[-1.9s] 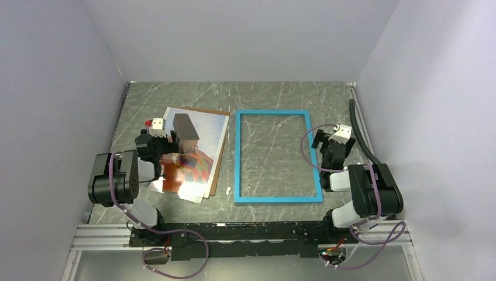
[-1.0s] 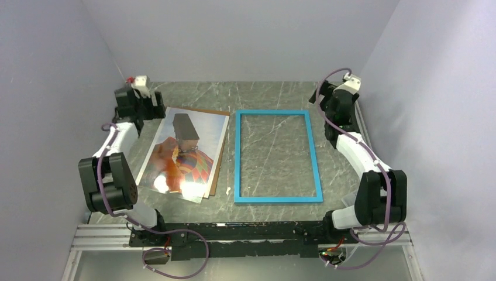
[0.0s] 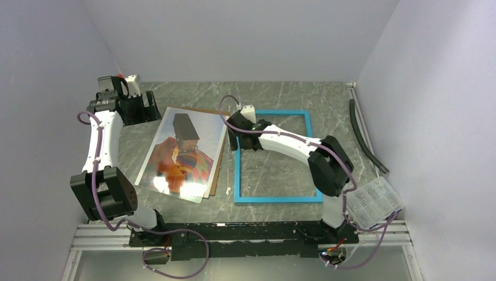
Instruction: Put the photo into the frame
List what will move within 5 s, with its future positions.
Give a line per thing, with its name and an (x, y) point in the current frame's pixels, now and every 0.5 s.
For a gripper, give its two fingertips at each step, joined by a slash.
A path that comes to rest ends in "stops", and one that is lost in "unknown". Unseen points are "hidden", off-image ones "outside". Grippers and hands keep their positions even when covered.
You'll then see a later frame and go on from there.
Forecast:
blue wooden picture frame: (276, 155) (276, 155) (275, 155) (265, 146) (249, 131) (253, 129) (258, 127) (262, 126) (268, 125) (273, 125) (278, 124)
robot's left gripper: (141, 121)/(161, 117) (145, 131)/(164, 127) (144, 132)/(163, 128) (148, 133)/(166, 129) (162, 132)/(180, 129) (180, 123)/(199, 123) (208, 109)/(226, 113) (231, 97)/(249, 104) (241, 92)/(259, 99) (249, 88)/(266, 96) (254, 93)/(271, 101)
robot's right gripper: (239, 144)/(260, 141) (230, 156)/(249, 152) (231, 156)/(240, 154) (225, 147)/(230, 146) (219, 115)/(223, 117) (220, 107)/(223, 109) (240, 100)/(241, 103) (254, 93)/(258, 101) (265, 91)/(275, 102) (275, 104)/(289, 110) (278, 104)/(294, 109)

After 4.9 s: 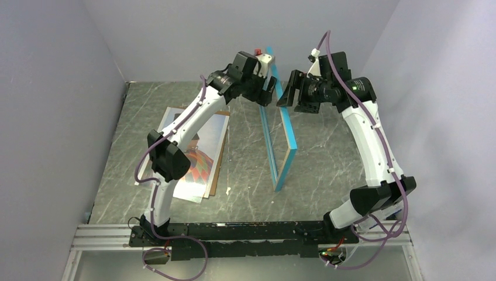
blue wooden picture frame: (277, 124) (284, 123) (286, 124) (275, 130) (263, 139) (261, 142) (261, 144) (263, 144) (268, 144) (273, 144) (274, 144)
robot's left gripper: (254, 93)/(271, 101) (248, 100)/(265, 108) (198, 98)/(217, 102) (187, 117)/(206, 121) (186, 115)/(205, 119) (181, 116)/(200, 120) (177, 115)/(196, 119) (135, 121)/(157, 119) (121, 142)/(143, 139) (129, 151)/(148, 149) (139, 153)/(151, 152)
robot's right gripper: (278, 104)/(294, 109) (285, 105)/(297, 107) (297, 115)/(303, 116) (296, 129)/(301, 130) (294, 147)/(299, 147) (297, 153)/(303, 153) (295, 153)/(307, 154) (220, 136)/(237, 134) (221, 148)/(234, 146) (234, 151)/(249, 150) (210, 148)/(228, 147)

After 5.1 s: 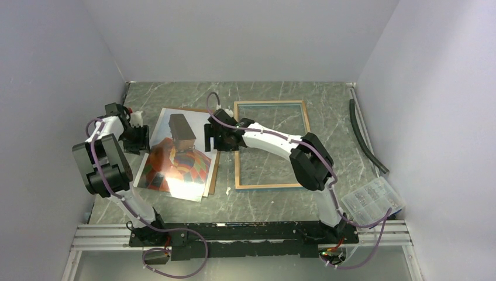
robot's left gripper: (141, 153)/(151, 152) (150, 154)/(155, 154) (135, 142)/(143, 142) (138, 151)/(145, 150) (148, 151)/(155, 151) (130, 137)/(135, 138) (138, 145)/(142, 145) (147, 147)/(150, 147) stops
robot's right gripper: (207, 150)/(226, 149) (204, 158)/(222, 158) (204, 155)/(221, 157) (205, 153)/(222, 155) (203, 152)/(220, 155) (204, 151)/(219, 155) (204, 151)/(219, 155) (205, 151)/(221, 156) (207, 151)/(222, 156) (207, 151)/(224, 152) (214, 141)/(232, 142)

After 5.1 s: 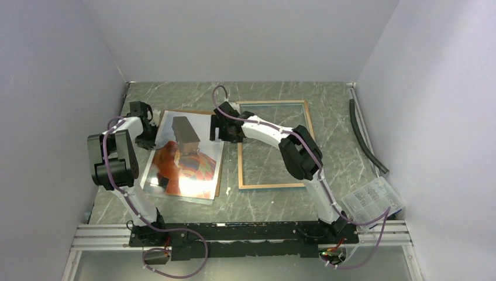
clear plastic sheet: (184, 157) (184, 156) (184, 156) (184, 156) (184, 156) (184, 156) (184, 159) (182, 162) (181, 166) stops
robot's right gripper: (213, 140)/(232, 141) (210, 136)/(228, 139) (207, 136)/(225, 139) (208, 129)/(226, 133) (214, 134)/(231, 138) (210, 131)/(227, 136) (208, 133)/(225, 138) (205, 131)/(221, 137) (205, 135)/(221, 141) (203, 143)/(217, 149) (198, 139)/(209, 146)

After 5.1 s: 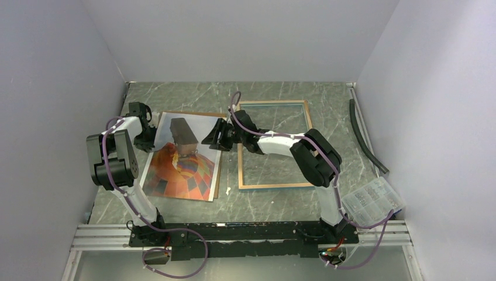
blue wooden picture frame: (277, 144) (277, 144) (277, 144) (277, 144) (277, 144) (277, 144) (270, 147) (261, 151) (250, 154) (249, 154) (242, 159)
hot-air balloon photo: (183, 155) (185, 156) (186, 156) (186, 156) (186, 156) (186, 156) (184, 155) (181, 154) (165, 152) stops
brown backing board: (186, 154) (188, 154) (189, 154) (189, 154) (189, 154) (189, 154) (187, 154) (183, 153) (165, 151) stops
clear plastic sheet: (184, 165) (211, 149) (239, 134) (263, 134) (280, 140) (286, 142) (282, 143) (275, 144) (263, 142) (256, 132) (246, 146)
robot's left gripper: (148, 151)/(150, 151) (141, 140)/(151, 141) (158, 122)/(177, 125) (200, 129)/(214, 134) (221, 135)/(234, 140) (234, 135)/(246, 140) (235, 135)/(241, 139) (224, 136)/(229, 140) (207, 137)/(218, 144) (191, 108)/(206, 112) (174, 123)/(188, 123)
robot's right gripper: (202, 142)/(210, 147) (215, 136)/(215, 136) (249, 106)/(249, 106) (279, 113)/(279, 113) (301, 124)/(301, 124) (313, 125)/(313, 125) (312, 127)/(312, 127) (303, 128)/(303, 128) (290, 127)/(290, 127) (272, 111)/(272, 111) (262, 128)/(262, 128)

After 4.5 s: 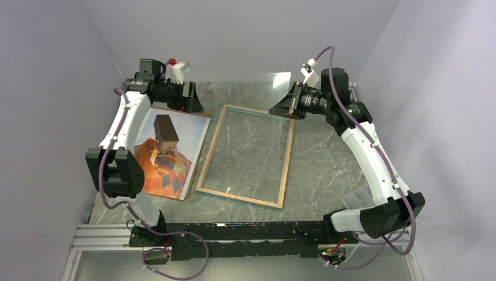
blue wooden picture frame: (249, 154) (241, 160) (236, 163) (236, 163) (236, 163) (236, 163) (236, 163) (236, 163) (236, 162) (240, 161) (241, 161)
clear plastic sheet: (256, 131) (246, 148) (239, 160) (238, 164) (238, 166) (237, 167) (237, 168) (238, 163) (240, 156) stops
robot's left gripper: (190, 107)/(204, 110) (175, 125)/(189, 126) (184, 149)/(194, 150) (186, 152)/(193, 153) (188, 153)/(194, 154) (187, 153)/(194, 154) (188, 153)/(194, 154) (188, 155)/(193, 156) (190, 158)/(193, 158) (198, 159)/(199, 159) (194, 153)/(195, 153)
robot's right gripper: (270, 110)/(271, 111) (262, 131)/(262, 131) (261, 134)/(268, 142) (260, 150)/(270, 160) (263, 159)/(273, 169) (268, 164)/(278, 175) (272, 168)/(280, 179) (274, 168)/(275, 169) (269, 137)/(269, 137) (270, 133)/(270, 133) (262, 126)/(262, 126)

